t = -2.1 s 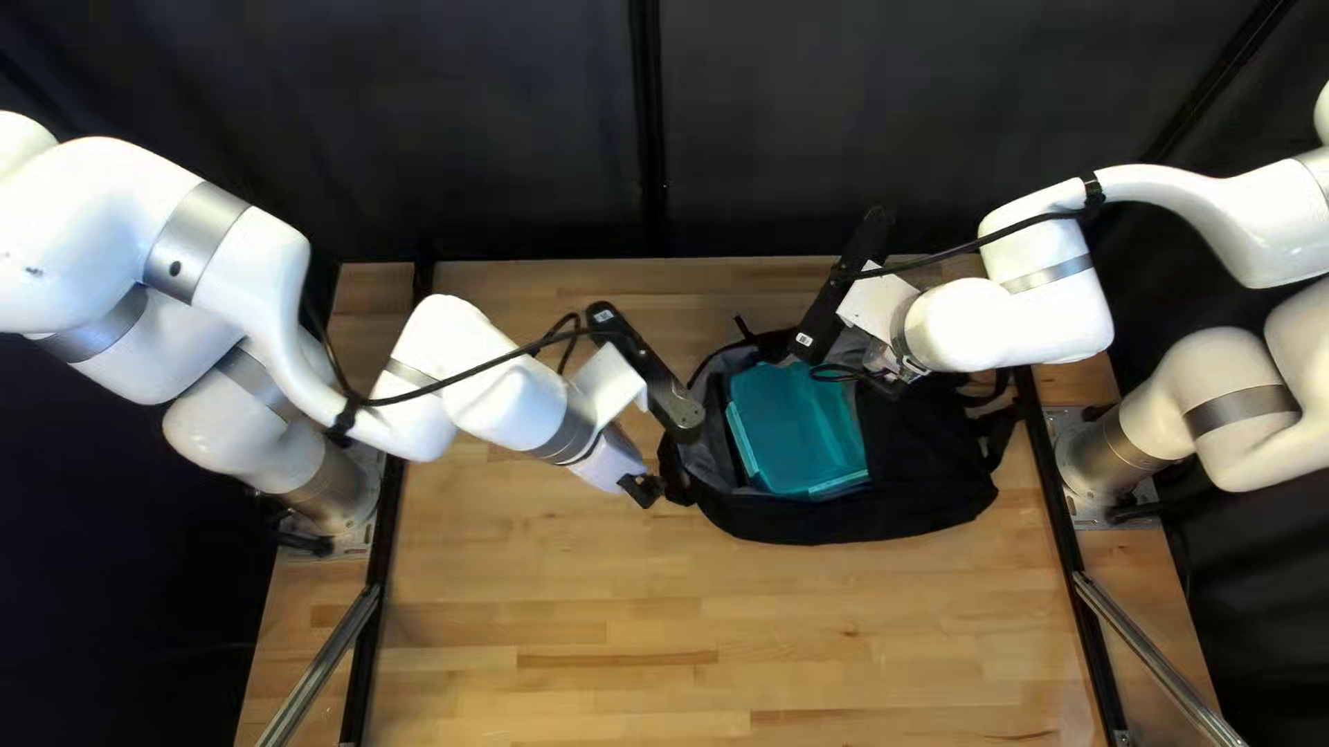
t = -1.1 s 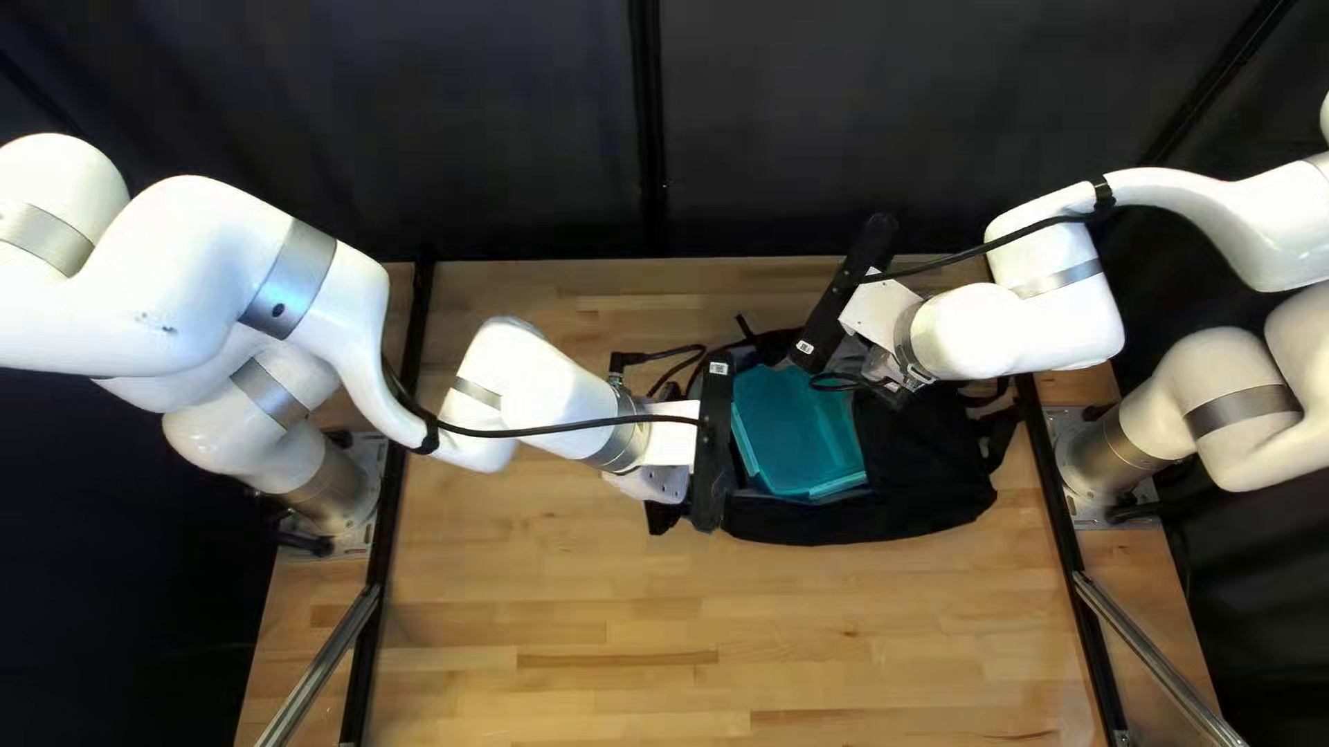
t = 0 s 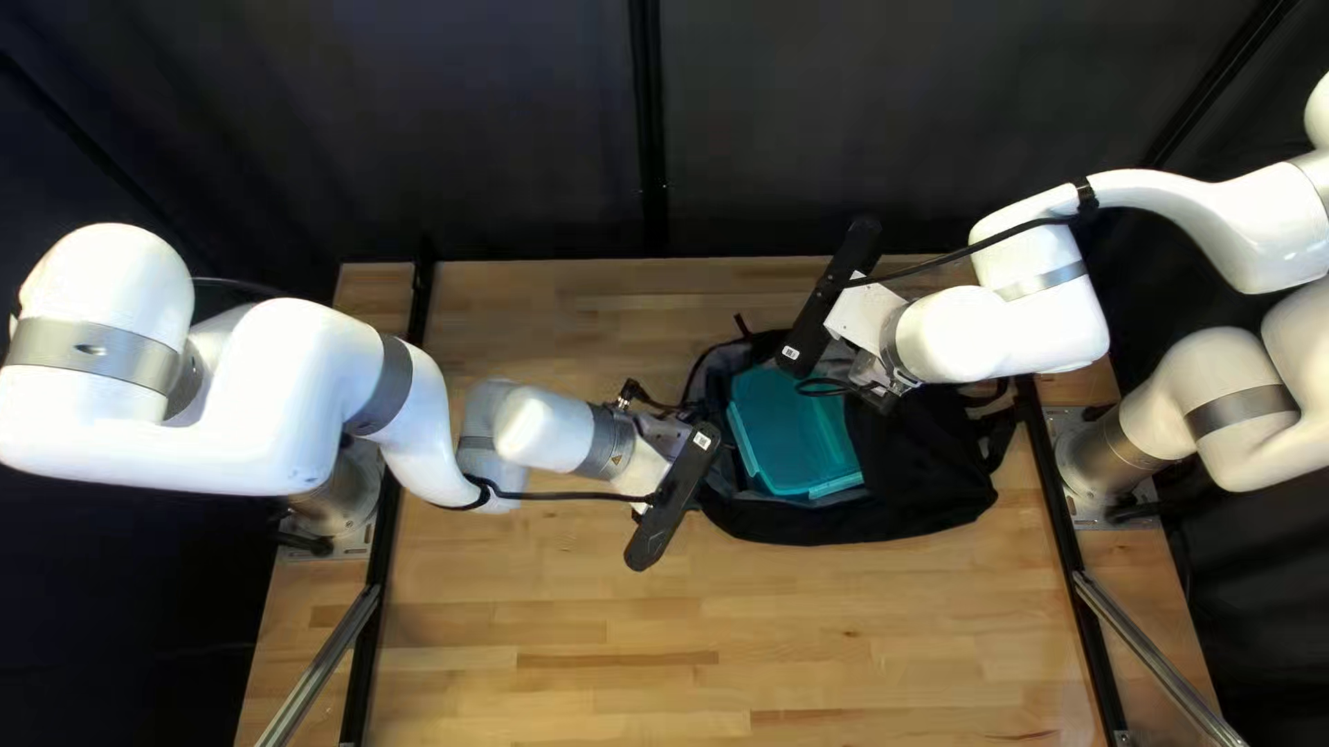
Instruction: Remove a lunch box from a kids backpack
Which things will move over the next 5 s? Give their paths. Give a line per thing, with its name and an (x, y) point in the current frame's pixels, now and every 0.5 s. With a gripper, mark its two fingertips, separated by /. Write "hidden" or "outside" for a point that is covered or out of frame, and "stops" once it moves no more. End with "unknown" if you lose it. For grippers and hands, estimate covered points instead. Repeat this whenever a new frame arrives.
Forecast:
robot's left gripper: (725, 443)/(690, 503) (727, 427)/(690, 483) (746, 408)/(713, 463) (761, 402)/(728, 456) (762, 403)/(733, 457) (764, 398)/(741, 454) (763, 397)/(741, 454) (763, 402)/(741, 459) (758, 435)/(756, 440) stops

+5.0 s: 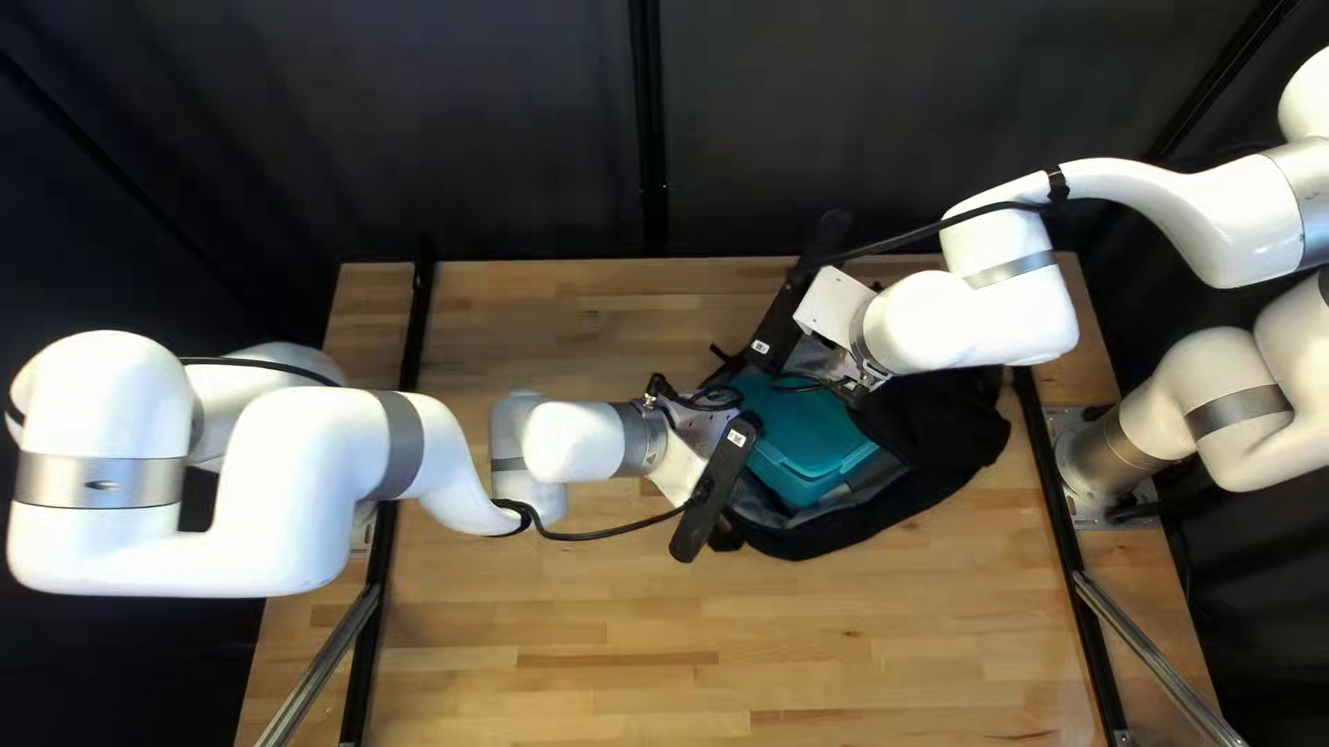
teal lunch box: (802, 436) (800, 439) (793, 449) (770, 459) (721, 434) (661, 390) (611, 330) (601, 306) (612, 322) (623, 346) (631, 381)
black backpack: (851, 434) (851, 434) (853, 434) (855, 434) (867, 435) (879, 443) stops
robot's left gripper: (751, 436)/(751, 436) (747, 442)/(747, 442) (738, 450)/(738, 450) (705, 475)/(705, 475) (648, 439)/(648, 439) (612, 379)/(612, 379) (566, 290)/(566, 290) (580, 297)/(580, 297) (583, 321)/(583, 321) (595, 376)/(595, 376) (599, 423)/(598, 426)
robot's right gripper: (844, 349)/(844, 349) (840, 341)/(840, 341) (842, 337)/(842, 337) (849, 330)/(849, 330) (883, 342)/(883, 342) (903, 379)/(903, 379) (901, 399)/(901, 399) stops

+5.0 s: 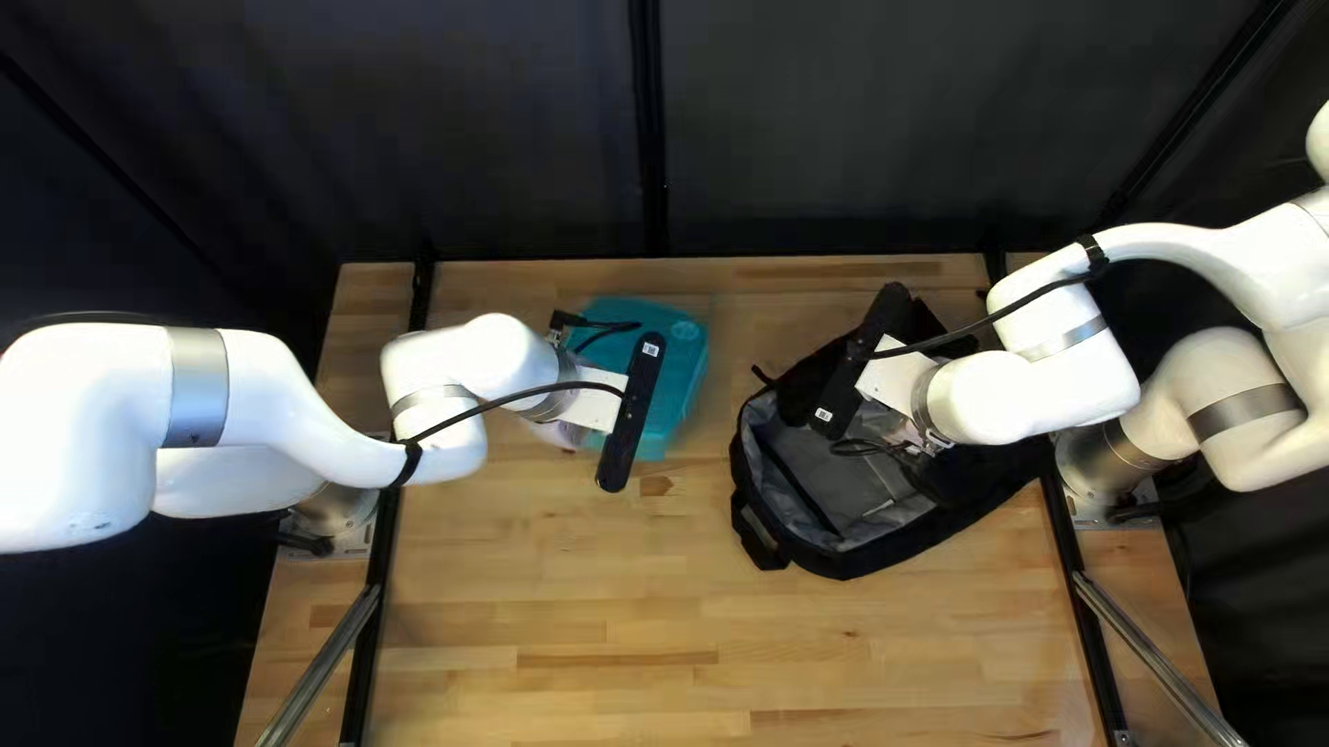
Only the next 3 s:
teal lunch box: (631, 380) (626, 402) (621, 423) stops
robot's left gripper: (600, 419)/(599, 422) (591, 465)/(590, 467) (606, 442)/(578, 510) (631, 388)/(582, 449) (670, 370)/(609, 434) stops
robot's right gripper: (897, 405)/(897, 405) (893, 408)/(893, 408) (892, 407)/(892, 407) (898, 404)/(898, 404) (898, 404)/(898, 404) (887, 429)/(919, 360) (925, 368)/(958, 292)

